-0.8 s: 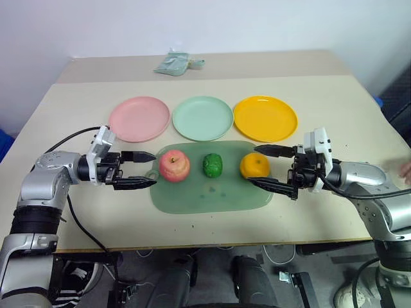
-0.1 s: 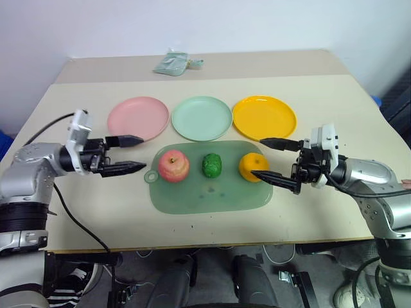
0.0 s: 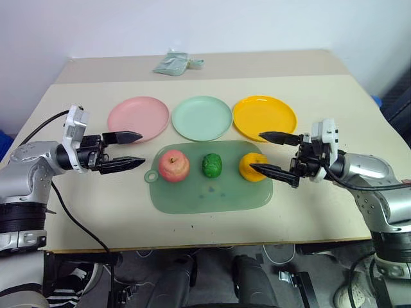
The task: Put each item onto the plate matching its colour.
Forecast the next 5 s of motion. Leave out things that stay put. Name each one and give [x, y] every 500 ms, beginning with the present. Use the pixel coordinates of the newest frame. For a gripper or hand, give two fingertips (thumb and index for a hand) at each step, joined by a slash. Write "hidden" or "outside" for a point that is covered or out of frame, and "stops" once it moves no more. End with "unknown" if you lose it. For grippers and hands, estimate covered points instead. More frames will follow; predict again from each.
red apple: [174, 166] [170, 153] [167, 141] [156, 121] [137, 109] [134, 117] stops
bumpy green fruit: [213, 166] [213, 166] [213, 166] [213, 166] [213, 166] [213, 166] [213, 166] [214, 165] [201, 130] [188, 112] [185, 117]
orange: [254, 167] [254, 167] [254, 167] [254, 167] [254, 167] [254, 167] [254, 167] [254, 167] [254, 167] [254, 164] [253, 158]
left gripper: [143, 136]/[146, 160] [147, 130]/[155, 152] [152, 124]/[164, 144] [147, 110]/[165, 125] [129, 100]/[151, 104] [148, 109]/[166, 121] [197, 129]/[204, 155] [219, 149]/[222, 171] [201, 118]/[211, 131] [185, 102]/[200, 112] [188, 113]/[199, 129]
right gripper: [258, 135]/[249, 165] [257, 134]/[248, 164] [256, 134]/[246, 164] [254, 130]/[244, 160] [254, 117]/[241, 146] [256, 115]/[242, 143] [258, 124]/[246, 153] [259, 126]/[247, 155] [260, 124]/[247, 152] [258, 124]/[245, 151] [257, 129]/[243, 153]
human hand: [410, 198]/[403, 185] [410, 199]/[402, 186] [410, 201]/[402, 187] [408, 203]/[401, 190] [405, 207]/[395, 194] [405, 208]/[395, 194] [407, 207]/[399, 194] outside [410, 207]/[402, 191] [408, 207]/[399, 192] [405, 206]/[395, 192]

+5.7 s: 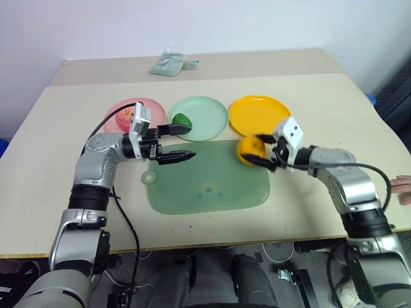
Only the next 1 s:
orange: [251, 150] [253, 125] [256, 119]
right gripper: [255, 136]/[241, 155] [256, 113]/[238, 135] [254, 110]/[236, 135]

